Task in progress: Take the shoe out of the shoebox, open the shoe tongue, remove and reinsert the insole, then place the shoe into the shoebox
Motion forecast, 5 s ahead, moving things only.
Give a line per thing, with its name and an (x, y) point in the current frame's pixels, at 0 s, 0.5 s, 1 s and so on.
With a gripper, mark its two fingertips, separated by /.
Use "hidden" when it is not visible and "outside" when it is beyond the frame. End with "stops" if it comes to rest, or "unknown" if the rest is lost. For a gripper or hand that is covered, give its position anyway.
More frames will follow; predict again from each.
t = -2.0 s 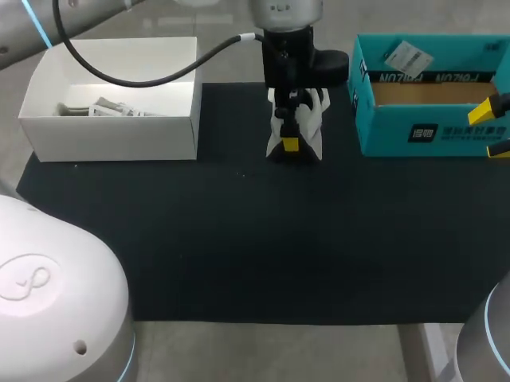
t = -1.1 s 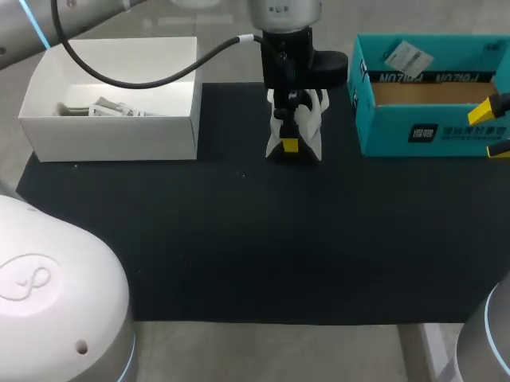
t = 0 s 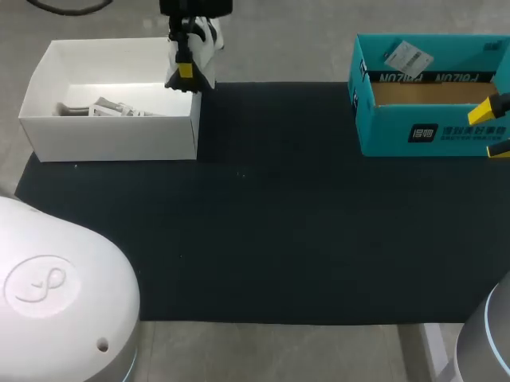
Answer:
white sneaker with black logo: (194, 50) (159, 38) (119, 28) (87, 20) (79, 17) (78, 15) (66, 11) (64, 8) (70, 9) (70, 6) (85, 15)
robot's left gripper: (188, 73)/(187, 75) (145, 60)/(144, 63) (99, 45)/(98, 47) (67, 37)/(65, 39) (65, 35)/(64, 37) (56, 34)/(54, 36) (46, 28)/(44, 30) (46, 27)/(43, 29) (47, 27)/(45, 29) (29, 20)/(25, 22) (23, 19)/(18, 19)

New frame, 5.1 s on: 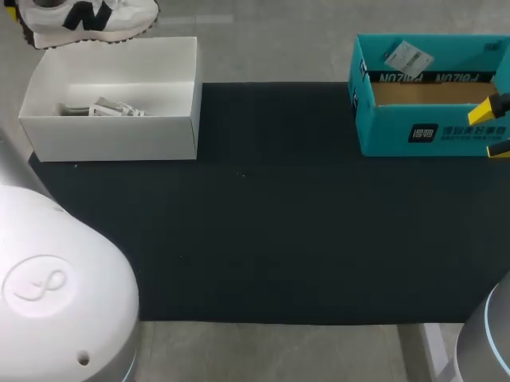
white sneaker with black logo: (88, 17) (94, 27) (95, 28) (107, 19) (108, 45) (118, 64) (120, 80) (124, 91) stops
robot's left gripper: (23, 19)/(17, 19) (30, 18)/(24, 16) (29, 13)/(24, 12) (45, 14)/(39, 13) (48, 39)/(43, 38) (59, 59)/(55, 59) (65, 76)/(60, 76) (71, 89)/(67, 89) (83, 78)/(60, 75) (75, 54)/(40, 50) (71, 56)/(34, 53)

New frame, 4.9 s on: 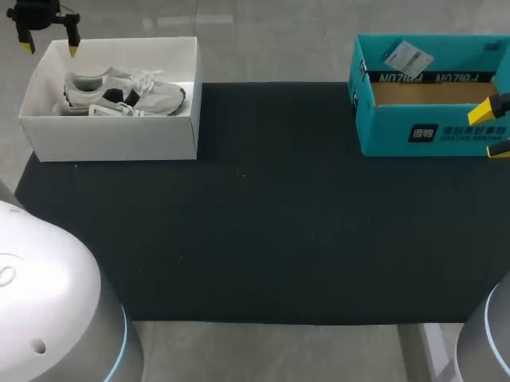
white sneaker with black logo: (116, 124) (116, 124) (116, 124) (116, 124) (116, 124) (116, 124) (116, 124) (116, 119) (110, 100) (103, 73) (94, 47)
robot's left gripper: (72, 55)/(36, 53) (69, 65)/(32, 61) (78, 91)/(43, 87) (69, 102)/(46, 99) (68, 110)/(47, 108) (68, 122)/(50, 120) (67, 127)/(53, 126) (63, 124)/(57, 123) (57, 108)/(53, 108) (44, 72)/(40, 72) (28, 41)/(24, 41)

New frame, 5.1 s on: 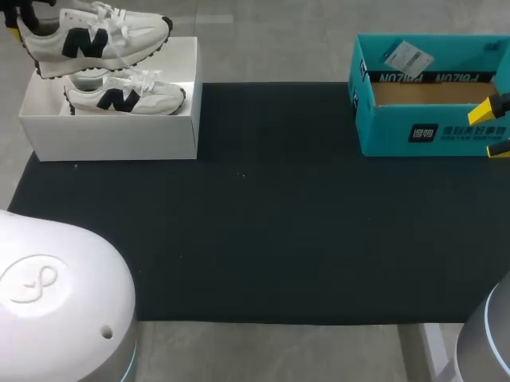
white sneaker with black logo: (92, 41) (111, 43) (129, 44) (165, 58) (172, 63) (193, 67) (238, 90) (277, 110) (293, 126) (302, 158) (308, 193)
robot's left gripper: (28, 40)/(24, 40) (32, 41)/(28, 40) (53, 42)/(49, 41) (99, 50)/(95, 49) (98, 52)/(93, 51) (114, 63)/(110, 63) (150, 79)/(145, 78) (201, 111)/(197, 110) (212, 119)/(207, 118) (230, 150)/(226, 149) (238, 189)/(235, 188)

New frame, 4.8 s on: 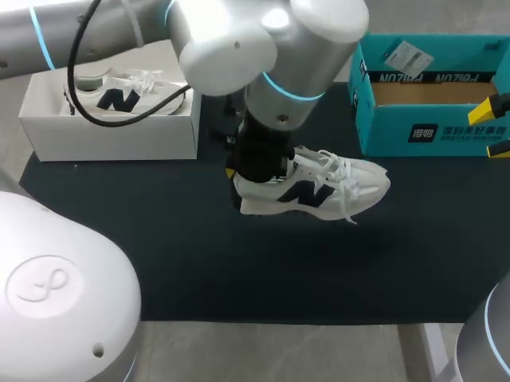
white sneaker with black logo: (309, 185) (307, 205) (306, 220) (308, 220) stops
robot's left gripper: (236, 176)/(232, 175) (238, 203)/(234, 202) (237, 215)/(233, 215) (245, 215)/(241, 215) (253, 218)/(245, 216) (271, 207)/(233, 203) (263, 169)/(221, 180) (249, 146)/(205, 160) (250, 142)/(206, 157) (234, 137)/(198, 161) (214, 152)/(188, 184)

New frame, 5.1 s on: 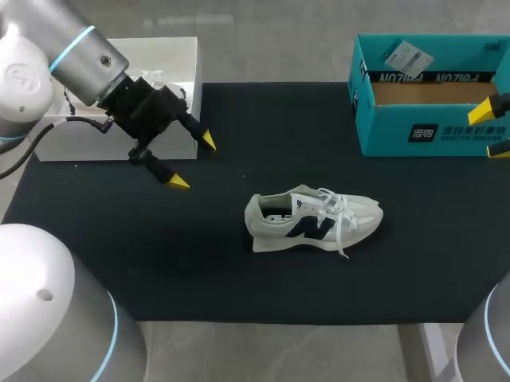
robot's left gripper: (212, 153)/(189, 186) (205, 169)/(197, 202) (205, 196)/(210, 226) (209, 203)/(213, 237) (218, 211)/(216, 245) (230, 206)/(233, 239) (251, 209)/(255, 240) (263, 210)/(267, 241) (267, 212)/(269, 237) stops

